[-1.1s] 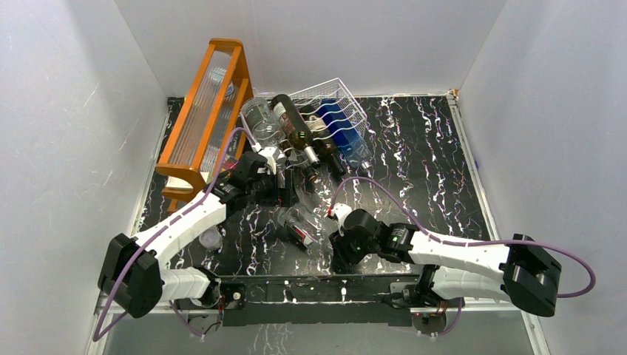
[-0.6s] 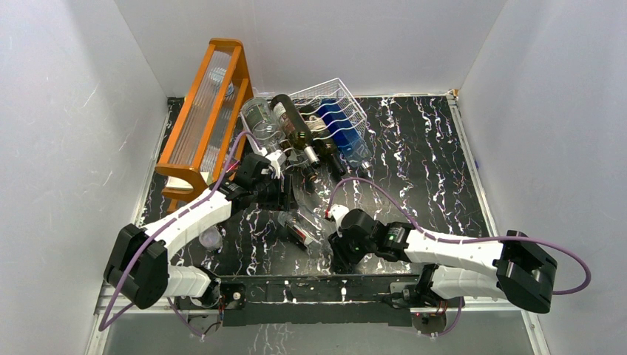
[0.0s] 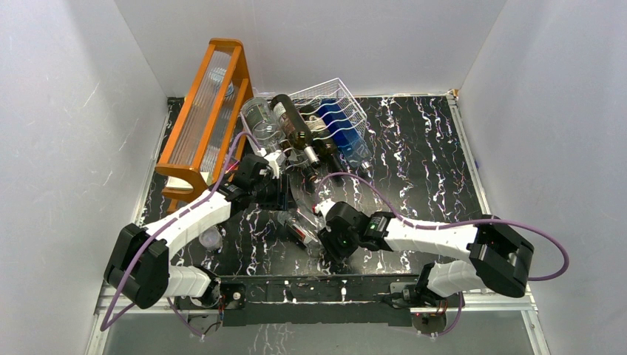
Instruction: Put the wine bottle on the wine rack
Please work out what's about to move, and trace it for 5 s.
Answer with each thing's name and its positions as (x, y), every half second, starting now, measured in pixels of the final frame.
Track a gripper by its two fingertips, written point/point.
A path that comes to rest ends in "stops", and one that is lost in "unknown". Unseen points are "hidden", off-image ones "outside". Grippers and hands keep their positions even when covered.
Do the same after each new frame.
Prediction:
clear glass wine bottle: (304, 232) (304, 232) (304, 232) (304, 232) (313, 230) (315, 222) (302, 178) (333, 100) (325, 102) (317, 105) (313, 107)
robot's left gripper: (284, 206)/(296, 207) (284, 207)/(296, 207) (285, 206)/(295, 207) (284, 206)/(294, 206) (275, 200)/(294, 199) (251, 179)/(277, 176) (232, 169)/(261, 166) (241, 177)/(269, 175) (240, 183)/(268, 176) (244, 182)/(273, 181) (244, 181)/(273, 182)
robot's right gripper: (329, 257)/(337, 249) (322, 254)/(336, 241) (323, 252)/(335, 241) (326, 253)/(333, 247) (339, 256)/(346, 249) (339, 248)/(345, 240) (317, 194)/(325, 186) (337, 133)/(346, 132) (328, 132)/(336, 132) (320, 131)/(327, 131) (316, 130)/(325, 131)

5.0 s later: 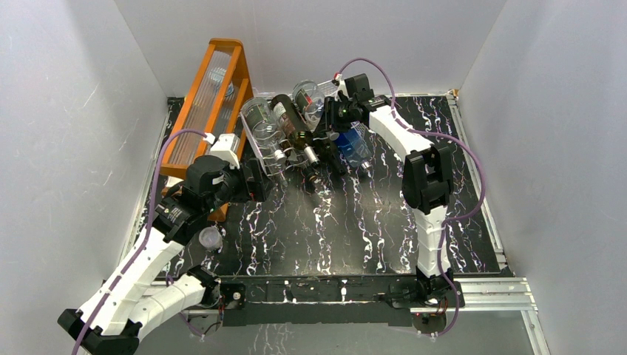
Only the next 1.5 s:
robot's left gripper: (244, 181)/(273, 182) (243, 178)/(272, 180) (231, 164)/(262, 167) (203, 160)/(238, 164)
robot's right gripper: (317, 130)/(324, 131) (313, 127)/(331, 127) (332, 119)/(356, 117) (390, 152)/(421, 148)

